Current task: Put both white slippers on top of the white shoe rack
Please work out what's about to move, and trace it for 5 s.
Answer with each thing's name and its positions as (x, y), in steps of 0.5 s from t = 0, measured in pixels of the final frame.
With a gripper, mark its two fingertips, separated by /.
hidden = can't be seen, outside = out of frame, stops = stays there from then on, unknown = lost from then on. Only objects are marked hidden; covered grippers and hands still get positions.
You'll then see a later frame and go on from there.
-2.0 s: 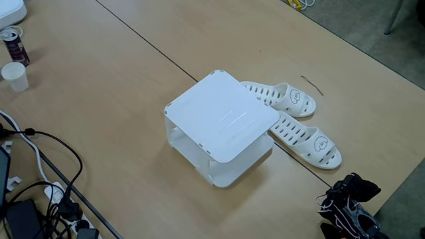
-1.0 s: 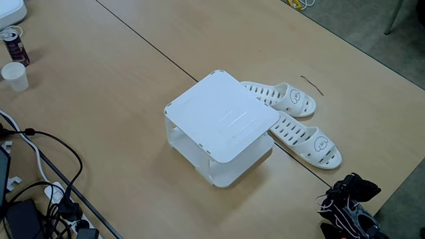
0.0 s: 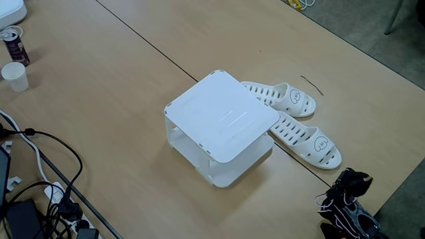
white slipper with dog drawing: (305, 140) (305, 140) (305, 140) (305, 140) (305, 140) (305, 140) (305, 140) (305, 140) (301, 141) (294, 143) (294, 144)
gripper: (370, 175)/(369, 175) (343, 151)/(343, 151) (345, 123)/(344, 122) (357, 115)/(357, 115) (348, 125)/(348, 125) (344, 139)/(342, 143) (330, 149)/(327, 157) (328, 147)/(325, 156) (318, 144)/(315, 154) (297, 152)/(295, 162) (303, 146)/(301, 155)

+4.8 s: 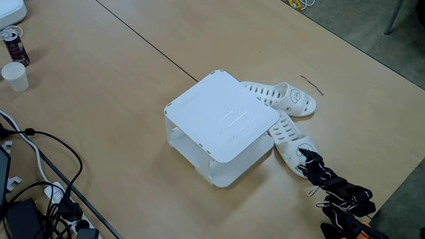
white slipper with dog drawing: (294, 144) (294, 144) (294, 143) (293, 139) (280, 119) (267, 100) (252, 97) (235, 105) (218, 113) (210, 119) (207, 124)
gripper: (299, 149)/(298, 158) (308, 145)/(305, 154) (307, 146)/(305, 155) (303, 141)/(303, 142) (312, 110)/(312, 111) (299, 101)/(298, 102) (261, 109)/(261, 110) (237, 117)/(236, 118) (234, 115)/(234, 116) (235, 113)/(234, 117) (230, 119)/(229, 124)

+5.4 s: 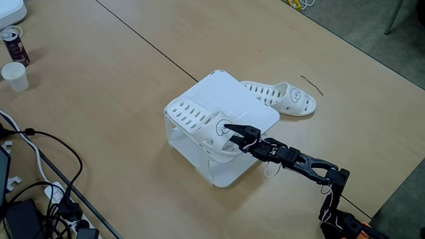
gripper: (225, 126)/(224, 130) (225, 126)/(224, 130) (225, 128)/(224, 134) (231, 129)/(230, 136) (250, 125)/(249, 132) (253, 133)/(252, 140) (248, 140)/(247, 146) (296, 102)/(293, 108) (324, 98)/(320, 104) (319, 94)/(316, 100) (314, 97)/(312, 103)

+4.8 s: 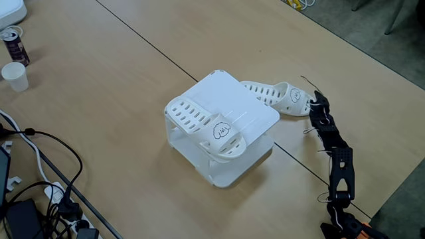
white slipper with dog drawing: (278, 98) (278, 98) (280, 98) (291, 100) (298, 101) stops
gripper: (317, 93)/(314, 98) (311, 101)/(310, 102) (306, 109)/(306, 110) (304, 120)/(304, 120) (305, 140)/(305, 140) (312, 121)/(312, 121) (302, 111)/(302, 111) (311, 130)/(311, 130) (316, 123)/(316, 123) (319, 113)/(318, 114) (319, 120)/(319, 121)

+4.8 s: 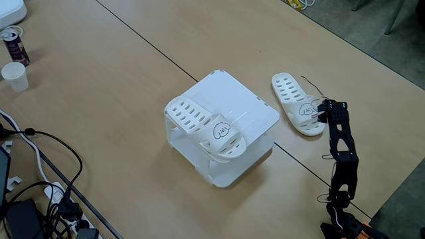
white slipper with dog drawing: (298, 104) (298, 104) (298, 104) (298, 104) (298, 104) (297, 104) (296, 102) (301, 77) (278, 72) (243, 92) (235, 101)
gripper: (321, 114)/(321, 115) (318, 127)/(318, 128) (314, 122)/(312, 127) (312, 121)/(309, 129) (318, 113)/(315, 121) (311, 105)/(308, 112) (309, 104)/(309, 105) (316, 81)/(315, 81) (298, 75)/(297, 76) (267, 91)/(267, 91) (258, 95)/(258, 95)

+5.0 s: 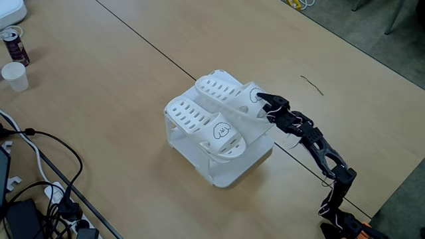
gripper: (258, 95)/(258, 95) (253, 93)/(253, 94) (254, 92)/(253, 97) (252, 95)/(251, 102) (246, 102)/(246, 109) (250, 107)/(250, 115) (263, 103)/(263, 110) (276, 99)/(275, 106) (270, 103)/(270, 110) (281, 98)/(280, 103) (303, 120)/(303, 120)

